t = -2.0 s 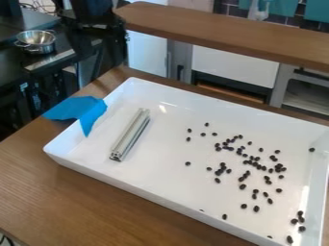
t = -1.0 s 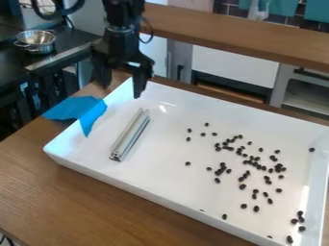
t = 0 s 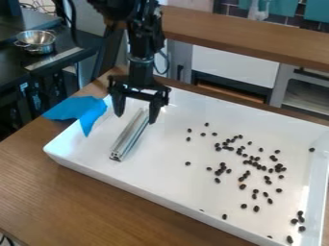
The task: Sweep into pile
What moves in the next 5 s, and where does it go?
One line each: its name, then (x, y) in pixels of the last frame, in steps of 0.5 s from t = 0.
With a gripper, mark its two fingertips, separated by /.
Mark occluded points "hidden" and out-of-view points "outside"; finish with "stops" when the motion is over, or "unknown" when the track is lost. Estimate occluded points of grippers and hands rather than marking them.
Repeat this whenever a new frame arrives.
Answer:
silver aluminium bar: (131, 135) (130, 135) (130, 135) (133, 134) (161, 139) (182, 143) (206, 151) (232, 157) (236, 151) (235, 142) (227, 134)
dark coffee beans: (252, 171) (252, 171) (252, 171) (254, 166) (255, 164) (255, 165) (258, 166) (262, 167) (266, 169) (270, 170) (272, 171)
black robot gripper: (119, 116)/(152, 123) (115, 125)/(144, 133) (124, 128)/(139, 133) (127, 126)/(142, 132) (156, 130)/(171, 136) (177, 135)/(192, 141) (201, 143)/(216, 149) (226, 149)/(242, 155) (230, 144)/(247, 149) (229, 136)/(245, 140) (221, 128)/(237, 133)

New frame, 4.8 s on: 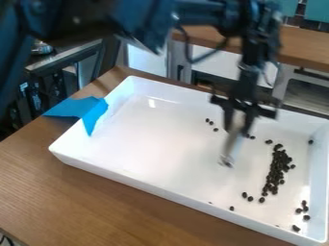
silver aluminium bar: (234, 137) (216, 131) (199, 124) (188, 121) (205, 126) (222, 132) (238, 140) (249, 150) (252, 156) (237, 158) (214, 159)
black robot gripper: (228, 131)/(244, 135) (210, 125)/(226, 129) (193, 118)/(208, 123) (183, 114)/(197, 120) (200, 119)/(214, 126) (217, 125)/(231, 132) (232, 133)/(247, 141) (242, 143)/(259, 150) (246, 147)/(262, 154) (230, 148)/(247, 155) (208, 149)/(225, 157)

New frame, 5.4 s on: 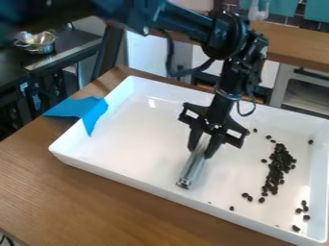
silver aluminium bar: (195, 161) (199, 165) (202, 172) (211, 181) (236, 190) (255, 196) (254, 191) (229, 164) (163, 118) (135, 111) (131, 122)
dark coffee beans: (278, 174) (278, 174) (277, 176) (277, 178) (278, 179) (279, 180) stops
black robot gripper: (191, 150)/(207, 158) (194, 154)/(210, 161) (196, 162)/(213, 169) (204, 171)/(221, 178) (228, 179)/(247, 187) (245, 185)/(264, 194) (245, 180)/(265, 188) (221, 153)/(240, 157) (156, 107)/(172, 112) (129, 102)/(143, 107) (125, 113)/(140, 117)

